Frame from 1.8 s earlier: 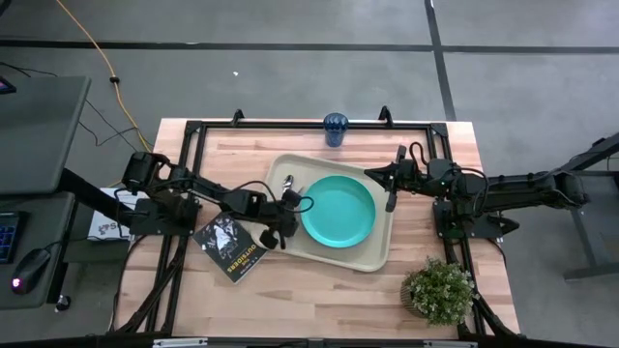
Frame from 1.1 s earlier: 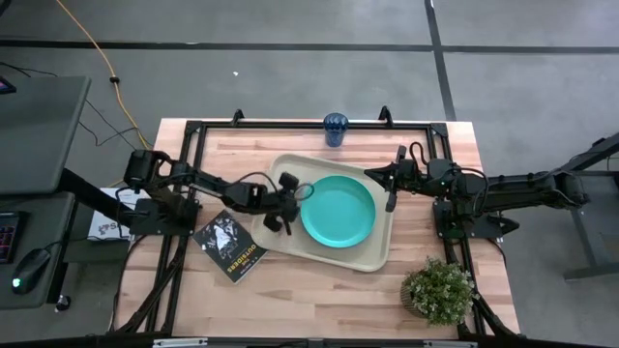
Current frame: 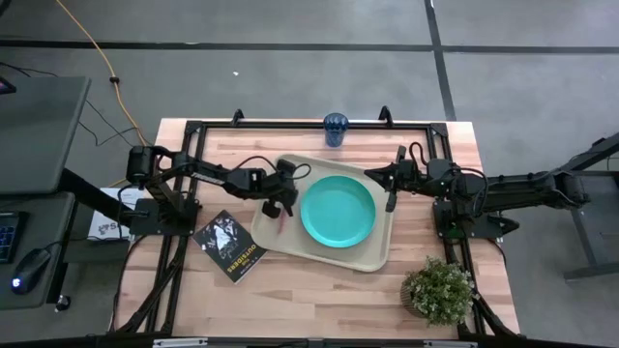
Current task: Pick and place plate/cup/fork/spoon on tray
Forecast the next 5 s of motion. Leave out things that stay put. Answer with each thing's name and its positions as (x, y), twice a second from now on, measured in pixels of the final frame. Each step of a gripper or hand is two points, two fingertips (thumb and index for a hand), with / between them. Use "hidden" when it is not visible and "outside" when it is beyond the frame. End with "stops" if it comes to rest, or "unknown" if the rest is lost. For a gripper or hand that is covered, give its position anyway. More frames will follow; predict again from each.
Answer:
blue translucent cup: (335, 130) (335, 130) (335, 130) (335, 130) (335, 130) (335, 130) (335, 130) hidden (345, 131) hidden (380, 186)
robot's left gripper: (292, 188)/(292, 188) (287, 184)/(287, 184) (279, 208)/(279, 208) (275, 187)/(275, 187) (269, 181)/(269, 181) (268, 173)/(269, 175) stops
robot's right gripper: (364, 172)/(364, 172) (364, 172)/(364, 172) (364, 172)/(364, 172) (364, 172)/(364, 172) (364, 157)/(365, 157) (337, 137)/(344, 126) (329, 143)/(334, 131) (338, 137)/(338, 136) (352, 150)/(352, 150) (388, 185)/(388, 185) (382, 191)/(382, 191)

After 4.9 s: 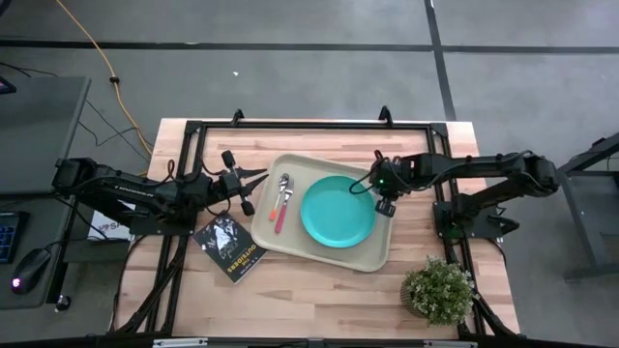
robot's left gripper: (268, 171)/(269, 174) (268, 171)/(269, 174) (268, 171)/(269, 174) (268, 171)/(269, 174) (268, 171)/(269, 175) (268, 172)/(269, 175) (268, 172)/(269, 175) (268, 174)/(269, 177) (269, 174)/(270, 177) (275, 172)/(276, 175) (251, 169)/(252, 171)
robot's right gripper: (381, 191)/(381, 191) (381, 195)/(381, 195) (376, 200)/(376, 200) (376, 197)/(376, 197) (377, 197)/(377, 197) (375, 199)/(375, 198) (372, 199)/(375, 191) (376, 193)/(381, 179) (394, 181)/(399, 169) (399, 169)/(400, 168) (398, 170)/(398, 170)

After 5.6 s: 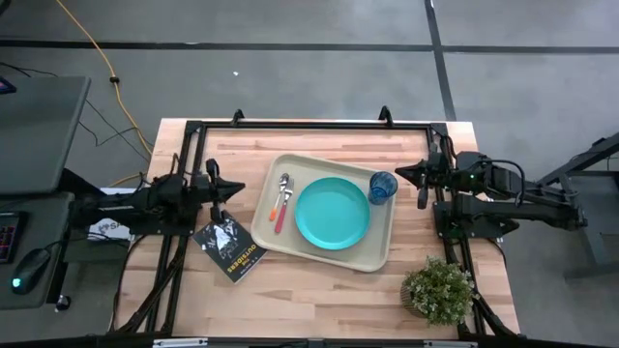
robot's right gripper: (395, 171)/(395, 171) (395, 171)/(395, 171) (394, 169)/(394, 169) (394, 176)/(394, 176) (392, 182)/(392, 182) (386, 187)/(386, 187) stops

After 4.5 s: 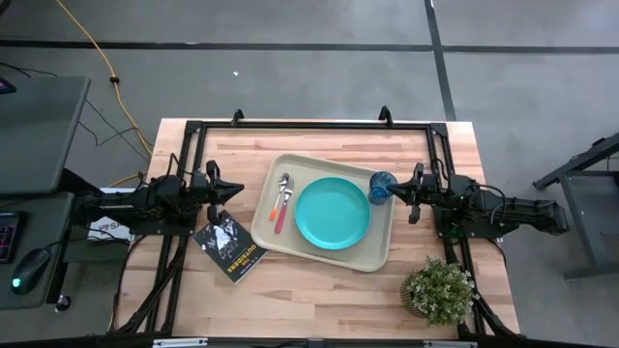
human hand: outside outside outside outside outside outside (1, 274)/(14, 261) (5, 272)/(19, 259) (9, 270)/(25, 255) stops

